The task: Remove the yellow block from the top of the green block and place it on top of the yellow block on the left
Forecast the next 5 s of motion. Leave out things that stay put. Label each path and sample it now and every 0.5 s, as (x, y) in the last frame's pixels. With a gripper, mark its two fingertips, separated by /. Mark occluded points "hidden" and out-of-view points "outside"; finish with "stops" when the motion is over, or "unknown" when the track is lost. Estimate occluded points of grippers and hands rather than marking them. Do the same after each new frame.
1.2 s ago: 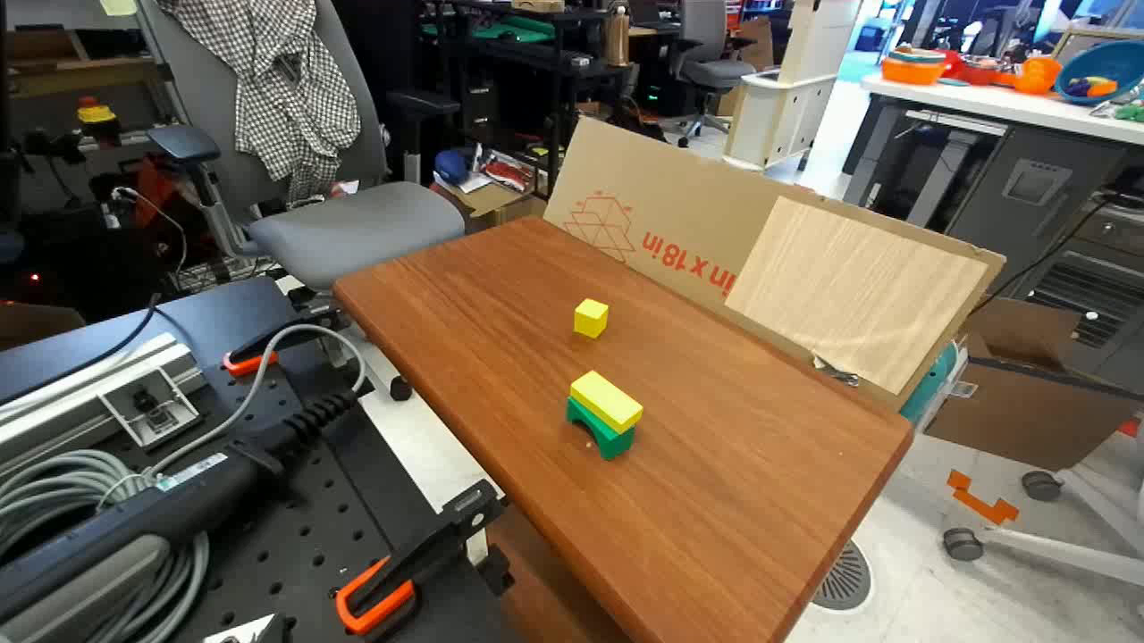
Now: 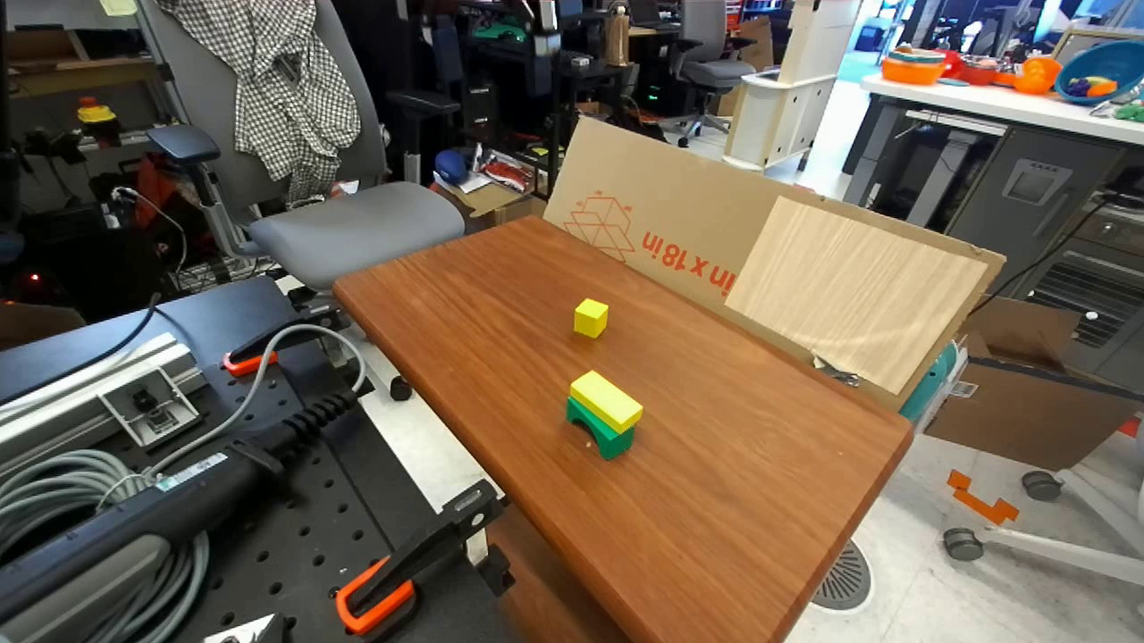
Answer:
yellow rectangular block: (606, 400) (606, 400) (606, 400) (606, 400) (606, 400) (606, 400) (608, 401) (612, 397) (626, 352) (629, 305) (618, 293)
gripper: (538, 92)/(456, 81) (555, 210)/(464, 194) (595, 277)/(502, 271) (633, 321)/(542, 326) (637, 354)/(550, 362) (638, 377)/(554, 386) (627, 385)/(563, 392) (612, 389)/(582, 393) (633, 345)/(603, 348) (647, 293)/(616, 291) (631, 287)/(603, 281)

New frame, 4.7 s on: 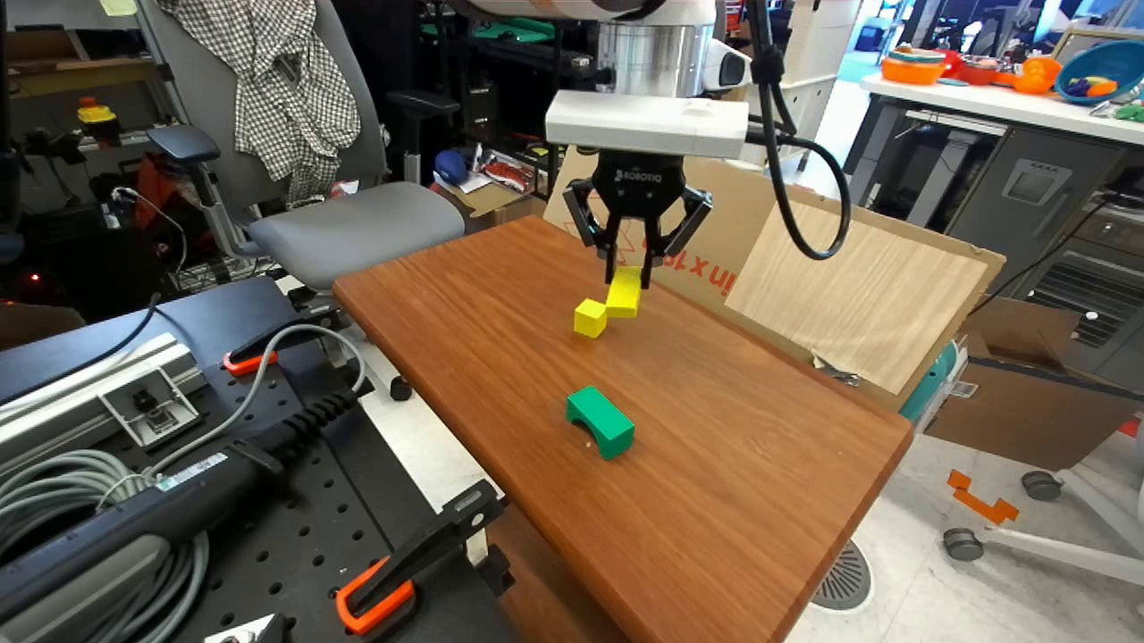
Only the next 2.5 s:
yellow rectangular block: (624, 291) (613, 294) (602, 297) (592, 300) stops
gripper: (644, 285)/(614, 281) (621, 292)/(594, 286) (608, 301)/(583, 294) (613, 297)/(589, 290) (623, 297)/(580, 284) (645, 266)/(578, 249)

